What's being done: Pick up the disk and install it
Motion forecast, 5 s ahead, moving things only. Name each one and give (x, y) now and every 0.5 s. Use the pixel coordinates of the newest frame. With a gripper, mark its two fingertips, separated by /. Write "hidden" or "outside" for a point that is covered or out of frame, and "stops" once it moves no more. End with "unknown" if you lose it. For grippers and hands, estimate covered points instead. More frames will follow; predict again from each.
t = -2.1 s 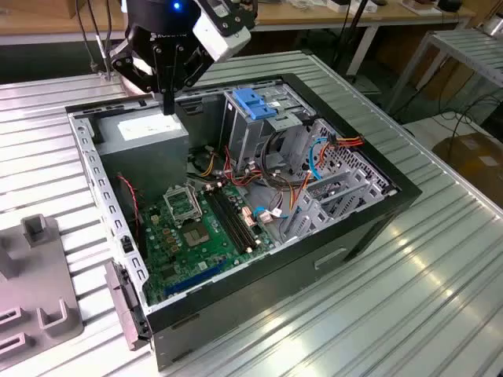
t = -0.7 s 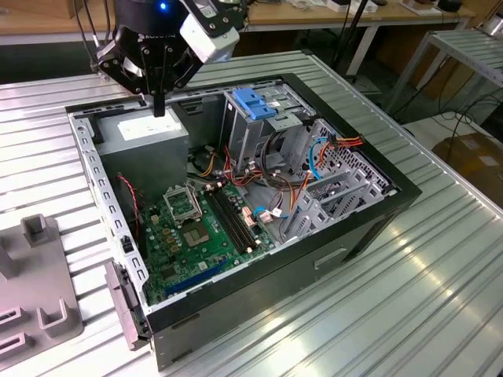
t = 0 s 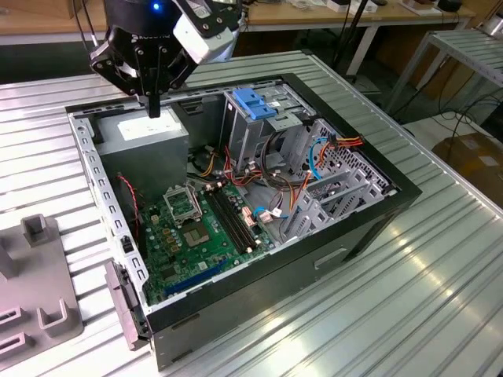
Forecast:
gripper: (157, 116)/(157, 116) (153, 117)/(153, 117) (150, 118)/(149, 118) (146, 118)/(146, 118) (142, 119)/(142, 119) (138, 120)/(138, 120) (133, 121)/(133, 121) (130, 122)/(130, 122) (128, 123)/(128, 123) (125, 123)/(125, 123) (123, 124)/(122, 124)

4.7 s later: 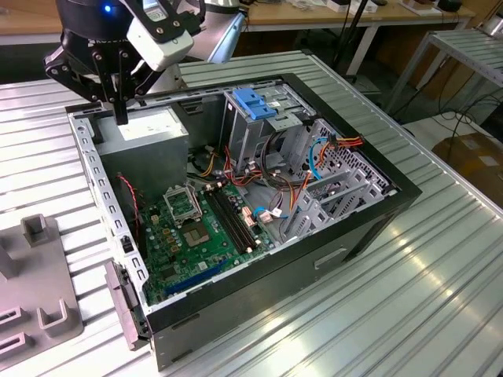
gripper: (124, 123)/(124, 123) (121, 124)/(121, 124) (118, 125)/(118, 125) (115, 126)/(115, 126) (112, 126)/(112, 126) (109, 127)/(109, 127) (105, 128)/(105, 128) (102, 129)/(102, 129) (98, 130)/(98, 130) (93, 131)/(93, 131) (87, 132)/(87, 132)

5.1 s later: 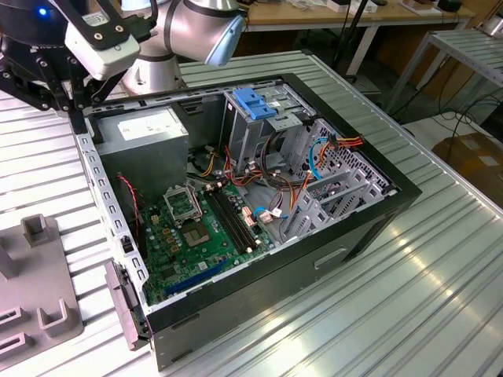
gripper: (86, 133)/(86, 133) (76, 134)/(75, 134) (67, 136)/(66, 136) (54, 138)/(53, 138) (39, 142)/(39, 142) (23, 145)/(23, 146) (12, 148)/(12, 148) (0, 151)/outside outside outside outside

